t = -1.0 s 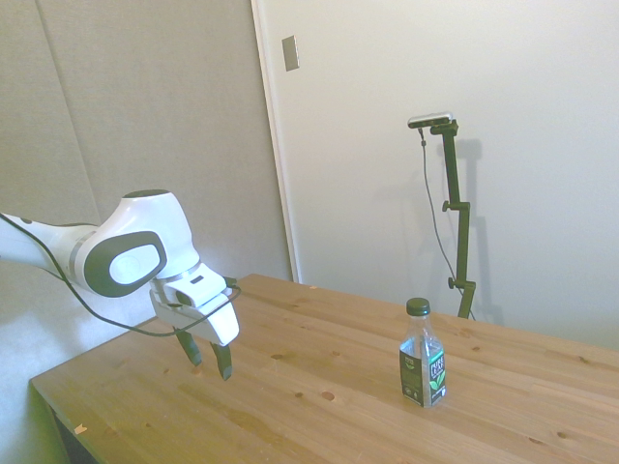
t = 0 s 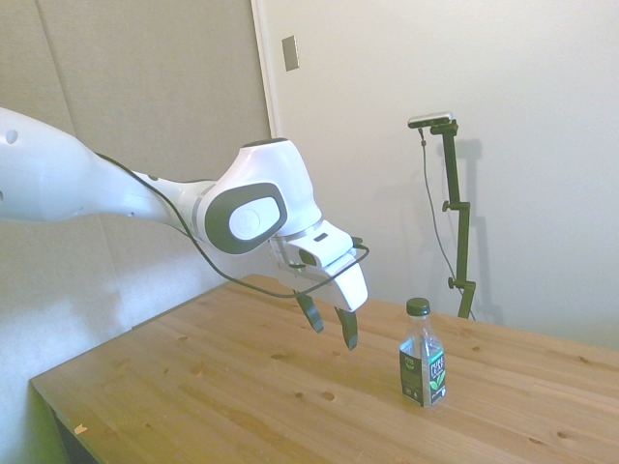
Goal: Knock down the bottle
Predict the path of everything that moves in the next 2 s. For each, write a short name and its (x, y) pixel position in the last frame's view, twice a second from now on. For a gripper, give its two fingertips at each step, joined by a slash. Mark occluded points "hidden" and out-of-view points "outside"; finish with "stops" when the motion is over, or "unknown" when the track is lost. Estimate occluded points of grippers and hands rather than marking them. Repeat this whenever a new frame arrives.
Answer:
gripper: (343, 350)/(314, 334) (369, 348)/(338, 334) (413, 346)/(387, 336) (417, 333)/(408, 330) (417, 312)/(417, 312)

